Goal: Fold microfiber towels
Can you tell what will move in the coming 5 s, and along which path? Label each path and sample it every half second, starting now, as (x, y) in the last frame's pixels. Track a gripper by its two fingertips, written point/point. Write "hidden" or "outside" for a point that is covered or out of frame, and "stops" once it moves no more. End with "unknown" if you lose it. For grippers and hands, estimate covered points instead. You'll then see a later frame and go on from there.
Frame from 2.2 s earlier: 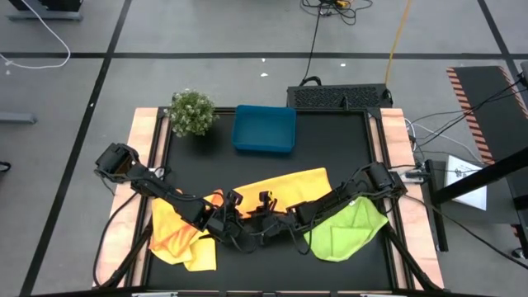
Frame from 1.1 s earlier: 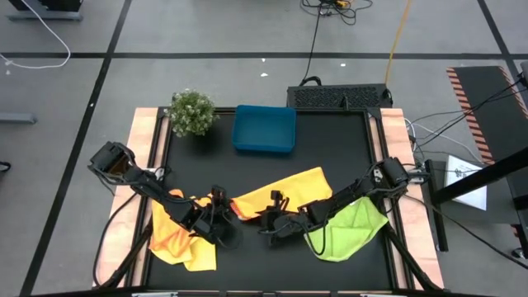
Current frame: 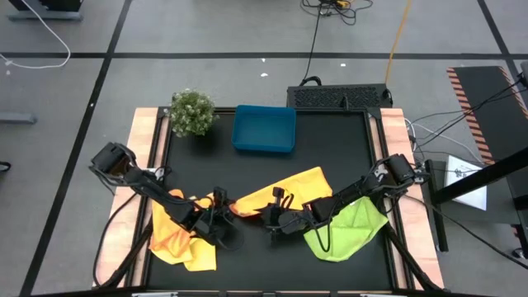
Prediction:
orange microfiber towel: (284, 194) (284, 194) (284, 194) (277, 200) (274, 217) (276, 217) (279, 212) (280, 209) (281, 207) (282, 203) (283, 200)
left gripper: (227, 202)/(235, 200) (229, 200)/(237, 198) (231, 204)/(234, 202) (224, 214)/(227, 213) (233, 248)/(235, 247) (243, 240)/(246, 241) (253, 222)/(255, 225) (258, 211)/(260, 214) (263, 201)/(265, 203) (265, 193)/(266, 196) (264, 188)/(265, 190)
right gripper: (253, 210)/(257, 212) (253, 210)/(257, 212) (255, 210)/(257, 212) (261, 222)/(264, 224) (273, 250)/(275, 253) (277, 246)/(279, 247) (279, 234)/(283, 233) (286, 226)/(289, 224) (292, 217)/(295, 216) (295, 209)/(298, 208) (295, 202)/(298, 201)

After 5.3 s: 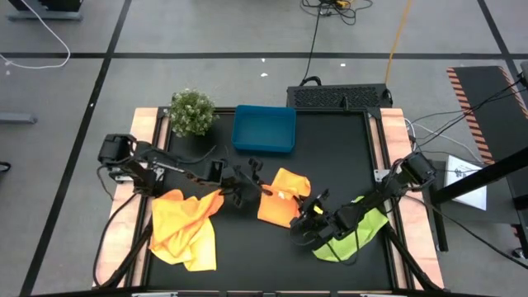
orange microfiber towel: (283, 198) (286, 196) (290, 191) stops
left gripper: (263, 185)/(265, 187) (276, 174)/(277, 176) (280, 164)/(280, 167) (273, 172)/(274, 175) (269, 184)/(270, 187) (268, 196)/(270, 198) (268, 202)/(270, 206) (268, 203)/(272, 209) (268, 200)/(275, 209) (269, 198)/(278, 209) (274, 187)/(279, 199)
right gripper: (295, 197)/(298, 196) (301, 191)/(304, 191) (306, 188)/(309, 186) (304, 177)/(307, 179) (301, 177)/(305, 176) (298, 188)/(302, 180) (297, 191)/(301, 183) stops

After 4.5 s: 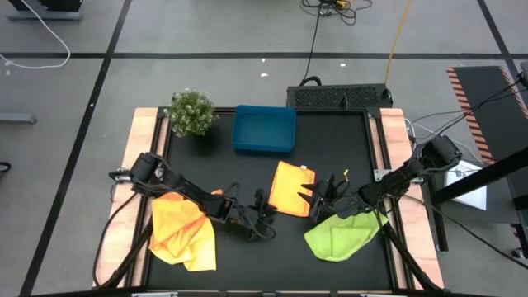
orange microfiber towel: (292, 189) (293, 188) (292, 189) (291, 188) (290, 188) (290, 187) (288, 184) (284, 183) (282, 183) (276, 181) (268, 183)
left gripper: (269, 198)/(278, 209) (274, 187)/(279, 199) (276, 188)/(278, 202) (275, 188)/(276, 202) (273, 186)/(276, 200) (271, 185)/(275, 197) (272, 189)/(278, 196) (274, 189)/(279, 192) (272, 190)/(276, 192) (266, 189)/(269, 191) (262, 193)/(266, 194)
right gripper: (297, 192)/(301, 185) (297, 193)/(301, 185) (298, 206)/(298, 197) (295, 207)/(296, 200) (292, 204)/(294, 200) (289, 201)/(292, 200) (285, 199)/(290, 199) (285, 198)/(289, 198) (285, 198)/(289, 198) (285, 199)/(290, 195) (282, 201)/(287, 192)

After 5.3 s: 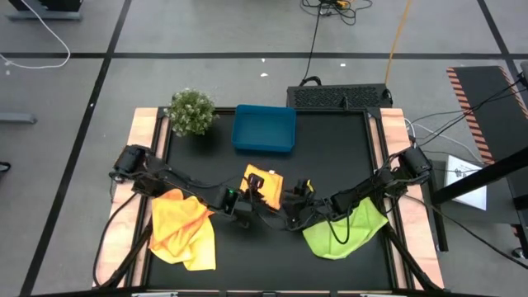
orange microfiber towel: (262, 186) (260, 175) (259, 165) (257, 159) (257, 162) (259, 151) (263, 130) (264, 120) (265, 120) (277, 120) (280, 119)
left gripper: (261, 196)/(264, 197) (256, 180)/(259, 182) (252, 164)/(254, 167) (249, 153)/(251, 156) (249, 154)/(251, 157) (248, 144)/(250, 146) (246, 120)/(248, 123) (243, 115)/(244, 117) (245, 116)/(245, 128) (248, 128)/(248, 144) (249, 133)/(266, 136)
right gripper: (280, 203)/(285, 191) (277, 190)/(283, 174) (274, 176)/(282, 158) (269, 169)/(278, 148) (269, 165)/(274, 150) (276, 152)/(279, 148) (289, 130)/(290, 125) (286, 118)/(288, 114) (284, 114)/(284, 108) (283, 108)/(282, 105) (283, 107)/(281, 103)

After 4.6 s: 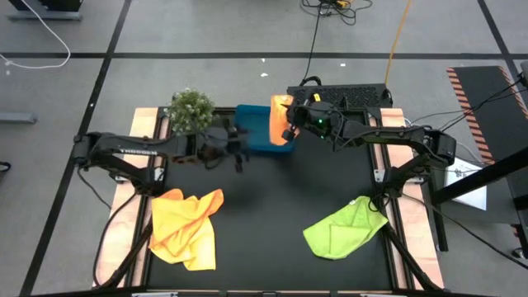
orange microfiber towel: (280, 120) (280, 119) (279, 117) (278, 116) (274, 121) (267, 124) (263, 123) (263, 125) (264, 129) stops
left gripper: (249, 131)/(248, 147) (249, 134)/(271, 133) (266, 130)/(282, 131) (279, 127)/(289, 131) (266, 133)/(271, 134) (250, 125)/(253, 126) (246, 116)/(248, 118) (247, 116)/(249, 118) (248, 119)/(250, 121) stops
right gripper: (283, 107)/(281, 104) (283, 106)/(280, 103) (283, 106)/(280, 103) (283, 106)/(280, 102) (284, 111)/(282, 107) (284, 116)/(283, 113) (282, 117)/(281, 114) (280, 120)/(279, 116) (280, 123)/(280, 119) stops

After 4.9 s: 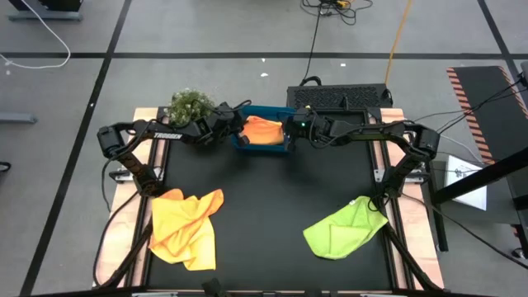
orange microfiber towel: (263, 130) (271, 130) (269, 130) (268, 125) (270, 123) (273, 121) (276, 121) (277, 122) (276, 123) (274, 125) (273, 127)
left gripper: (247, 120)/(248, 124) (243, 120)/(243, 126) (244, 120)/(245, 125) (250, 121)/(251, 125) (254, 121)/(255, 124) (259, 121)/(260, 123) (268, 124)/(269, 126) (269, 124)/(270, 126) (269, 127)/(269, 129) (270, 123)/(271, 126) (273, 123)/(274, 125)
right gripper: (282, 125)/(281, 121) (283, 124)/(282, 120) (283, 123)/(282, 120) (283, 122)/(282, 115) (287, 126)/(287, 117) (290, 130)/(293, 119) (305, 141)/(310, 129) stops

